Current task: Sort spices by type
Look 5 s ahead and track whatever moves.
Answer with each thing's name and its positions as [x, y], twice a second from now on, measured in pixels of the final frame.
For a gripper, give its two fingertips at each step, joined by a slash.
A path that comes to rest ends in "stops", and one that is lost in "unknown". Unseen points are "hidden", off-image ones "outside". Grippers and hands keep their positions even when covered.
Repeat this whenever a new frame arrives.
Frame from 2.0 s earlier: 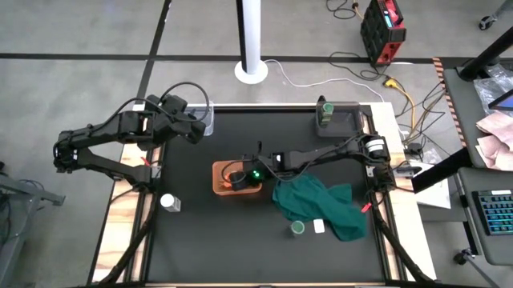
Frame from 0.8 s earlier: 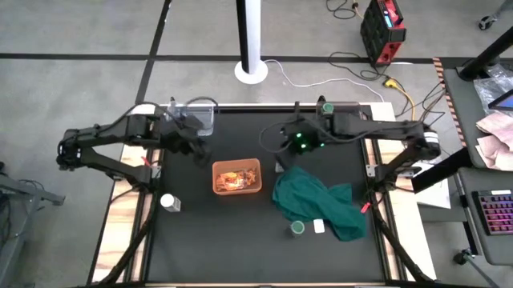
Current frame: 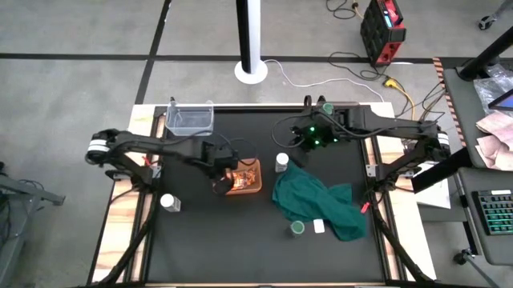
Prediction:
robot's left gripper: [220, 176]/[220, 176] [219, 170]/[219, 170] [219, 163]/[219, 163] [224, 156]/[224, 156] [209, 168]/[209, 168] [175, 193]/[176, 193] [160, 194]/[172, 198] [161, 195]/[174, 199] [166, 200]/[179, 204] [167, 203]/[177, 206] [182, 189]/[191, 193]
robot's right gripper: [290, 143]/[290, 143] [287, 142]/[287, 142] [285, 143]/[286, 143] [283, 145]/[283, 145] [286, 145]/[286, 145] [285, 146]/[285, 146] [280, 140]/[280, 140] [281, 136]/[281, 135] stops

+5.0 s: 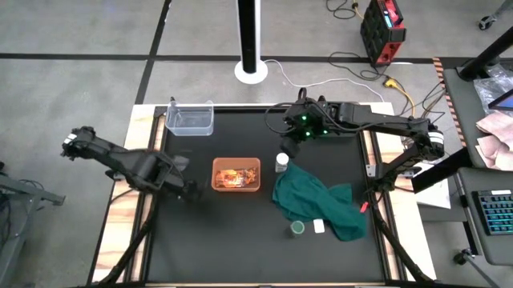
white-capped spice jar: hidden hidden [172, 107] [181, 103] [184, 110] [183, 114] stops
robot's left gripper: [182, 189]/[191, 193] [185, 129]/[194, 134] [176, 103]/[183, 108] [182, 96]/[190, 100] [181, 106]/[188, 110] [180, 107]/[187, 112] stops

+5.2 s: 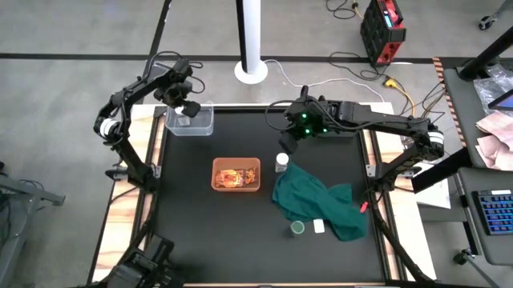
robot's left gripper: [178, 109]/[188, 114] [176, 105]/[186, 112] [178, 102]/[189, 107] [210, 124]/[220, 131] [219, 151]/[230, 159] [218, 165]/[228, 177] [215, 167]/[224, 180] stops
robot's right gripper: [282, 131]/[282, 131] [282, 131]/[282, 131] [282, 132]/[282, 132] [291, 149]/[291, 148] [313, 179]/[313, 178] [322, 211]/[321, 210] [307, 234]/[302, 215] [300, 240]/[293, 220] [298, 236]/[293, 222] [297, 233]/[295, 222] [284, 174]/[288, 164]

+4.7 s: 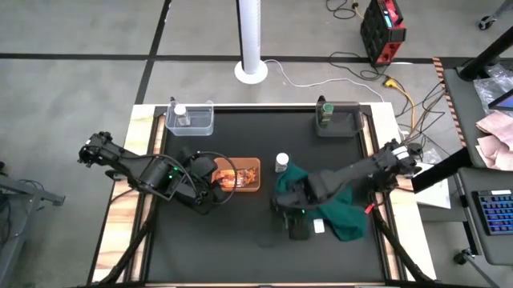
green-capped spice jar: hidden hidden [342, 97] [346, 99] [345, 106] [340, 112] [338, 113] [339, 113] [339, 113] [339, 113] hidden
robot's left gripper: [213, 165]/[223, 178] [213, 164]/[223, 177] [213, 153]/[224, 165] [213, 145]/[224, 156] [213, 144]/[224, 155] [213, 144]/[225, 155] [214, 145]/[225, 155] [214, 145]/[225, 155] [214, 145]/[226, 155] [221, 145]/[232, 156] [247, 139]/[255, 154]
robot's right gripper: [291, 223]/[290, 212] [293, 132]/[300, 126] [331, 93]/[340, 93] [342, 96]/[351, 96] [339, 102]/[349, 102] [335, 113]/[344, 113] [334, 109]/[342, 109] [333, 109]/[344, 109] [333, 100]/[344, 100] [331, 85]/[341, 84] [322, 101]/[329, 97]

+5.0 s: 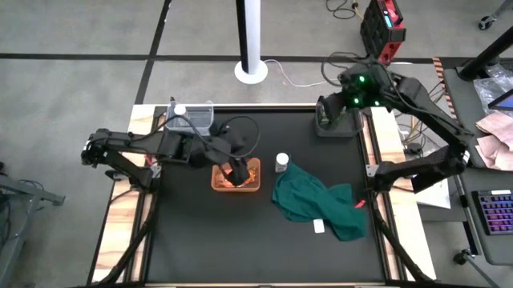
white-capped spice jar: [281, 162] [281, 162] [281, 162] [281, 162] [281, 162] [282, 163] [281, 157] [277, 143] [273, 129] hidden hidden
robot's left gripper: [247, 139]/[255, 154] [283, 143]/[286, 158] [291, 143]/[295, 156] [284, 148]/[288, 160] [283, 152]/[287, 164] [284, 154]/[289, 166] [286, 154]/[290, 163] [286, 154]/[289, 162] [285, 130]/[291, 138] [242, 95]/[251, 99] [195, 100]/[205, 98]
robot's right gripper: [322, 101]/[329, 97] [328, 111]/[334, 108] [327, 116]/[335, 113] [323, 119]/[331, 115] stops

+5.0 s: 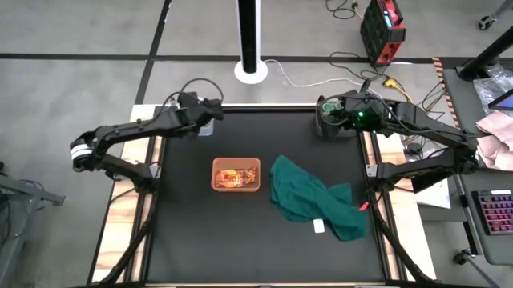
robot's left gripper: [195, 100]/[205, 98] [189, 103]/[198, 101] [192, 107]/[201, 104] [192, 108]/[201, 106] [191, 107]/[200, 104] [191, 107]/[200, 104] [191, 108]/[201, 105] [190, 106]/[201, 103] [186, 107]/[197, 105] [189, 109]/[193, 109] [211, 118]/[211, 118]

